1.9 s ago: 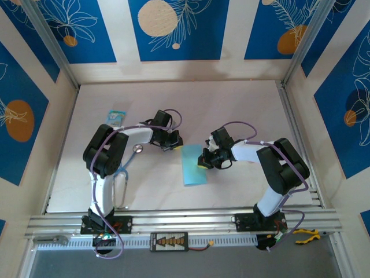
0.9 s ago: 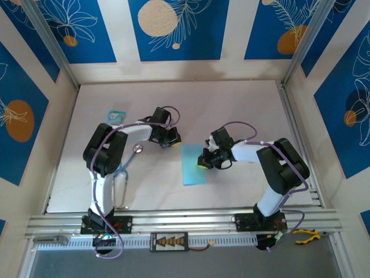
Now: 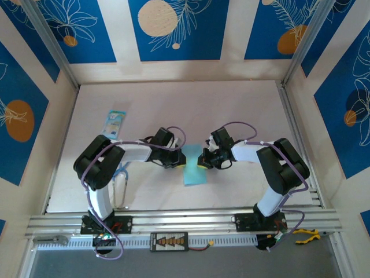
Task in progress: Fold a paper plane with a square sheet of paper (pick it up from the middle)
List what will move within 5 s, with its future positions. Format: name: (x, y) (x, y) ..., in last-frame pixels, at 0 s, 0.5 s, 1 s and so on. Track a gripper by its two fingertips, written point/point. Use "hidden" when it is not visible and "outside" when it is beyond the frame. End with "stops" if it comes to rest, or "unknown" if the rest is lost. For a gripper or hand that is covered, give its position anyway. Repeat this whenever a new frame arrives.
robot's left gripper: (184, 164)/(186, 164) (182, 164)/(184, 164) (187, 175)/(189, 175) (183, 179)/(186, 179) (188, 183)/(190, 182) (180, 184)/(182, 183) (183, 155)/(184, 154) (184, 151)/(185, 151) stops
robot's right gripper: (199, 165)/(199, 166) (199, 165)/(199, 166) (199, 165)/(199, 166) (199, 165)/(199, 166) (199, 165)/(199, 166) (198, 165)/(198, 165) (200, 154)/(205, 156) (205, 172)/(211, 175) (202, 179)/(208, 183) stops

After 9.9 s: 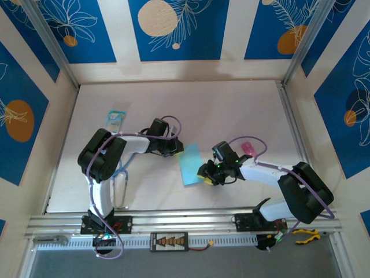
robot's right gripper: (200, 175)/(205, 179) (201, 173)/(206, 177) (200, 173)/(206, 177) (201, 175)/(207, 178) (200, 175)/(206, 179) (193, 179)/(201, 184) (189, 179)/(196, 185) (191, 172)/(197, 178) (193, 172)/(200, 178) (195, 174)/(202, 179) (195, 174)/(202, 180)

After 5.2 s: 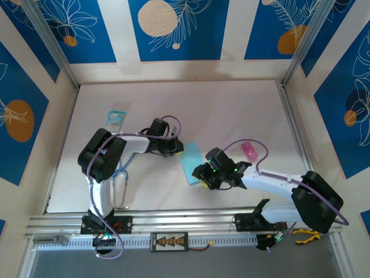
robot's right gripper: (195, 175)/(202, 181) (194, 174)/(200, 180) (194, 174)/(200, 181) (194, 175)/(201, 182) (194, 176)/(201, 182) (197, 170)/(203, 176) (197, 176)/(204, 182) (196, 174)/(202, 180) (196, 171)/(202, 177) (198, 165)/(204, 170) (200, 165)/(204, 169)

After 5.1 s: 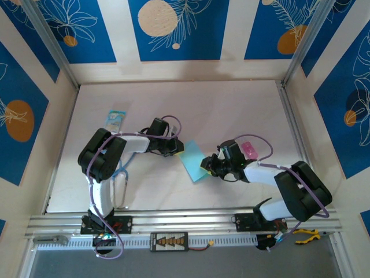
robot's left gripper: (182, 151)/(184, 151) (179, 149)/(183, 147) (185, 159)/(188, 158) (185, 161)/(187, 160) (185, 161)/(187, 160) (185, 161)/(187, 160) (185, 161)/(187, 160) (185, 155)/(193, 157) (191, 168)/(199, 178) (193, 168)/(196, 172) (194, 170)/(194, 170)
robot's right gripper: (201, 165)/(204, 168) (200, 169)/(200, 169) (199, 172)/(199, 173) (195, 167)/(199, 173) (194, 164)/(199, 169) (194, 162)/(197, 166) (195, 162)/(196, 163) (196, 160)/(196, 160) (195, 161)/(195, 161) (197, 162)/(197, 162) (197, 160)/(199, 162)

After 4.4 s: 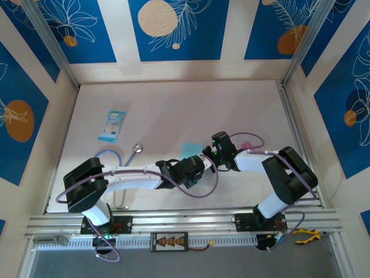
robot's left gripper: (192, 167)/(197, 174) (194, 170)/(194, 170) (194, 168)/(194, 168) (200, 165)/(200, 165) (200, 167)/(200, 167) (197, 166)/(197, 166) (193, 166)/(193, 166) (187, 166)/(187, 166) stops
robot's right gripper: (196, 161)/(196, 161) (197, 161)/(198, 163) (211, 153)/(215, 159) (210, 169)/(210, 169) (202, 173)/(202, 173) (204, 175)/(204, 175) (203, 175)/(203, 175) (201, 176)/(201, 176) stops

